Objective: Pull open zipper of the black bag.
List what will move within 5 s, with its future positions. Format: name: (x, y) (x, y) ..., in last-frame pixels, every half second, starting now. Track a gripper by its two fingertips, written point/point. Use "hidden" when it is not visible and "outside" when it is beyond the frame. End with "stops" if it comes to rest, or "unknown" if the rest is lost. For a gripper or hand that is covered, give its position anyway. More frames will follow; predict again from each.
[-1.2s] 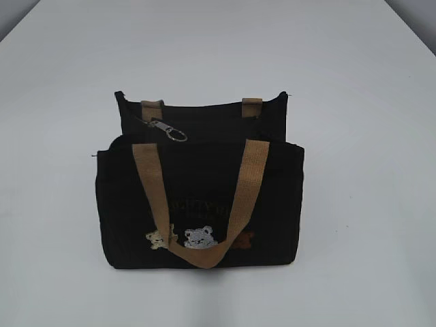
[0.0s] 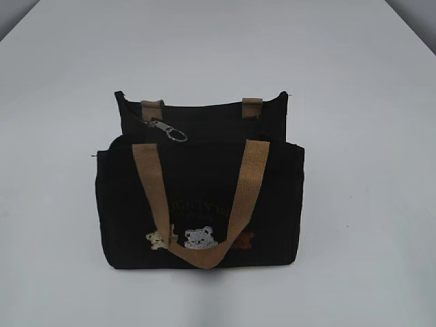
black bag with tan handles: (200, 185) (200, 185) (200, 185) (200, 186) (200, 187) (206, 181) (211, 177) stops
robot's left gripper: outside outside (73, 123)/(90, 111) (130, 136)/(146, 127) (145, 138)/(146, 138) (135, 115)/(135, 115) (137, 112)/(137, 112) (137, 110)/(137, 110) stops
robot's right gripper: outside outside outside (379, 113)/(408, 100) (347, 82)/(374, 69) (289, 76)/(309, 51) (191, 111)/(211, 88) (174, 129)/(190, 105) (194, 124)/(204, 111) (201, 119)/(201, 119) (246, 114)/(246, 114)

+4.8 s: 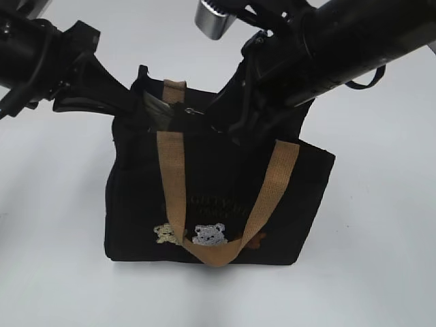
black bag with tan handles: (212, 176) (213, 176) (214, 176) (205, 184) (200, 188) stops
robot's left gripper: (137, 108)/(137, 108) (137, 107)/(137, 107) (137, 107)/(137, 107) (128, 107)/(140, 100) outside outside stops
robot's right gripper: (218, 113)/(218, 113) (305, 116)/(305, 116) (355, 123)/(355, 123) (358, 151)/(379, 141) (409, 242)/outside outside outside stops

